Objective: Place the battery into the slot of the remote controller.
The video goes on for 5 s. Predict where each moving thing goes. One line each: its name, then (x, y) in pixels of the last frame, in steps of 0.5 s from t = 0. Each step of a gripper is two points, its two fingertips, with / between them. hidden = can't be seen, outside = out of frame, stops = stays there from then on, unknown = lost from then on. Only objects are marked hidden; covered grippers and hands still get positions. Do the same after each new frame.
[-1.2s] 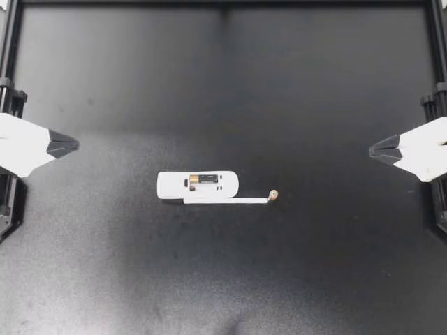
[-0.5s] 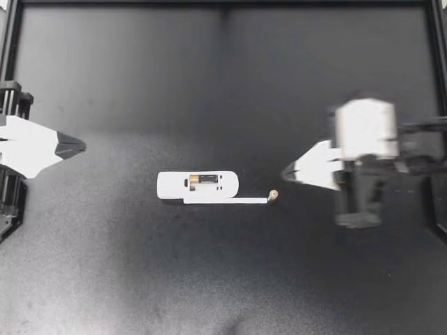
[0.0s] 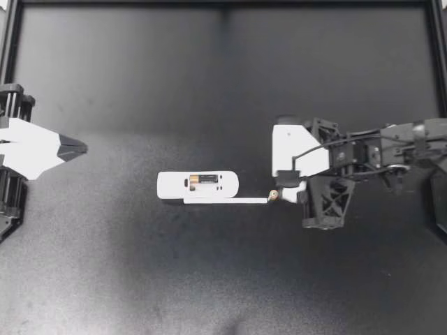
black and copper battery: (272, 196) (272, 196) (272, 196) (272, 196) (247, 184) (222, 176) (210, 178) (207, 183) (205, 186) stops
robot's left gripper: (69, 145)/(69, 145) (71, 147)/(71, 147) (73, 147)/(73, 147) (73, 148)/(73, 148) (119, 164)/(119, 164) (151, 171)/(151, 171) (161, 179)/(161, 179) stops
robot's right gripper: (285, 198)/(285, 173) (280, 207)/(280, 175) (278, 209)/(278, 178) (275, 199)/(276, 187) (254, 192)/(254, 180) (232, 176)/(233, 164) (223, 179)/(224, 168) (217, 185)/(218, 174) (216, 190)/(217, 179) (220, 195)/(221, 179) (211, 191)/(217, 165)

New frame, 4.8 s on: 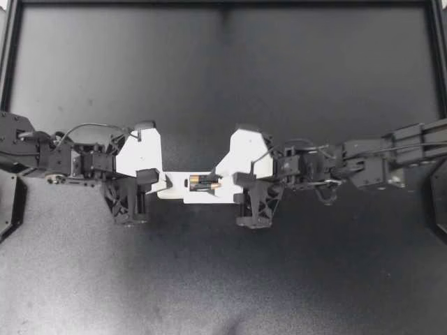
robot's left gripper: (163, 179)/(163, 179) (162, 179)/(162, 179) (162, 179)/(162, 179) (162, 179)/(162, 179) (162, 179)/(162, 179) (163, 179)/(163, 179) (173, 174)/(173, 174) (200, 177)/(200, 177) (204, 180)/(204, 180) (195, 164)/(195, 164) (190, 158)/(190, 158)
robot's right gripper: (215, 199)/(217, 172) (222, 179)/(234, 173) (235, 188)/(237, 188) (229, 184)/(230, 184) (227, 183)/(229, 183) (223, 186)/(224, 186) (236, 180)/(237, 180) (257, 167)/(258, 166) (256, 166)/(258, 166) (252, 151)/(253, 149) (254, 162)/(255, 160)

